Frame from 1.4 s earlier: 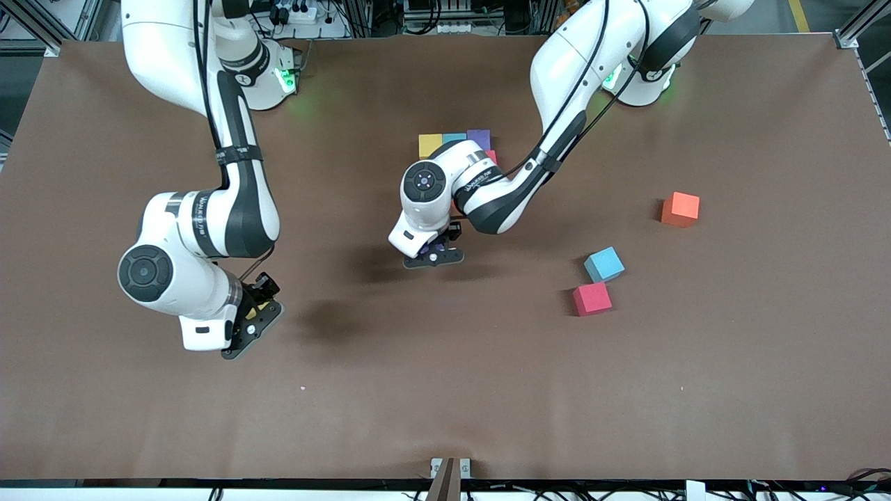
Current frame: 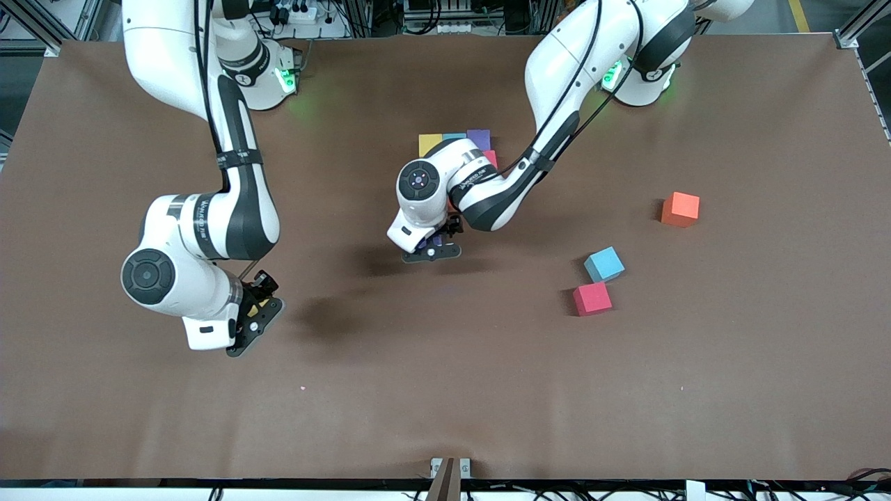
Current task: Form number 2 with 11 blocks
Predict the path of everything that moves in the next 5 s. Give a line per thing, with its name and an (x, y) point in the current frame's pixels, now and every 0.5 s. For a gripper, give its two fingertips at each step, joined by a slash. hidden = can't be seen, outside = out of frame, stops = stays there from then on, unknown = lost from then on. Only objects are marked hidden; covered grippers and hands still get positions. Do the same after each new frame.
yellow block: (252, 308) (257, 306) (262, 305) (269, 303) (303, 294) (370, 268) (449, 233) (454, 236) stops
robot's left gripper: (413, 238)/(448, 234) (415, 237)/(450, 233) (420, 234)/(455, 229) (412, 235)/(447, 228) (453, 253)/(493, 237) (591, 280)/(634, 262) (595, 288)/(634, 275) (583, 302)/(619, 290) (578, 310)/(613, 298) (575, 311)/(610, 299) (579, 310)/(603, 301)
robot's right gripper: (253, 319)/(271, 299) (257, 319)/(275, 299) (260, 319)/(278, 299) (268, 318)/(285, 297) (301, 312)/(315, 289) (370, 288)/(377, 263) (448, 240)/(448, 215) (465, 241)/(464, 219) (464, 247)/(463, 225) (467, 249)/(465, 227) (460, 250)/(456, 229)

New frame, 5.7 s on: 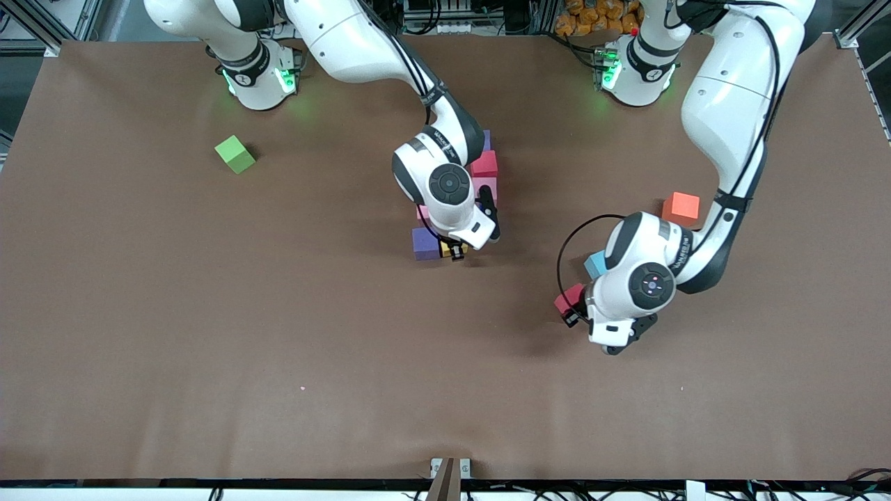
red block: (572, 301) (558, 300) (534, 291) (508, 281) (496, 270) (490, 261) (485, 254) (484, 252) (482, 250) stops
robot's left gripper: (569, 314)/(585, 301) (558, 314)/(571, 298) (540, 310)/(549, 290) (512, 296)/(517, 275) (501, 277)/(503, 257) (500, 267)/(500, 246) (491, 265)/(490, 245) (492, 261)/(492, 242) (487, 260)/(485, 241) stops
robot's right gripper: (455, 252)/(451, 228) (458, 254)/(451, 220) (453, 246)/(447, 209) (366, 292)/(373, 249) (190, 336)/(221, 296) (112, 300)/(158, 276) (85, 283)/(139, 271) (36, 238)/(91, 228) (34, 188)/(93, 181) (10, 192)/(74, 185) (15, 196)/(76, 189)

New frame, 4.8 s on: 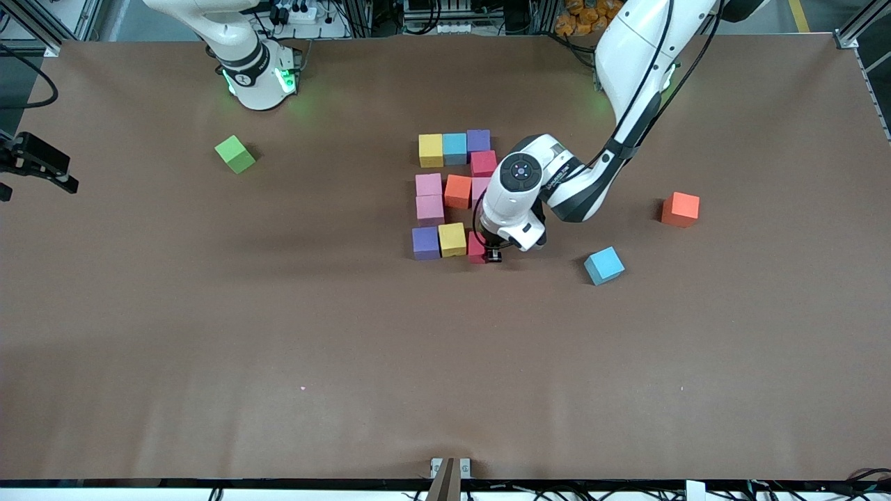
robot's left gripper: (486, 258)/(484, 238) (485, 256)/(483, 237) (480, 253)/(479, 234) (486, 263)/(485, 230) (509, 257)/(510, 219) (546, 256)/(561, 216) (602, 254)/(639, 223) (689, 241)/(741, 223) (750, 240)/(808, 226) stops
robot's right gripper: (15, 197)/(76, 189) (14, 196)/(76, 189) (16, 194)/(77, 187) (4, 191)/(65, 185) outside/(55, 185) outside/(53, 186) (7, 190)/(67, 188) stops

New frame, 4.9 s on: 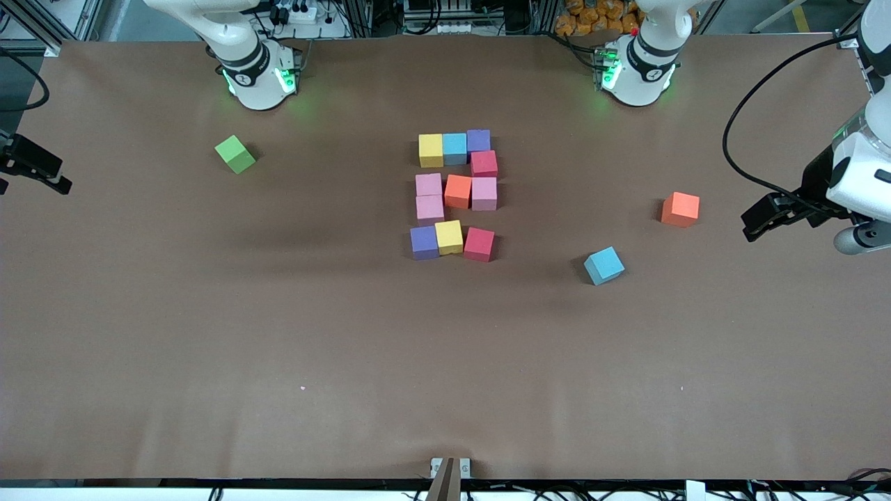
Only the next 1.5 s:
robot's left gripper: (749, 237)/(807, 223) (756, 237)/(813, 222) (748, 233)/(806, 219) (758, 206)/(819, 199)
robot's right gripper: (9, 191)/(69, 190) outside/(56, 187) stops

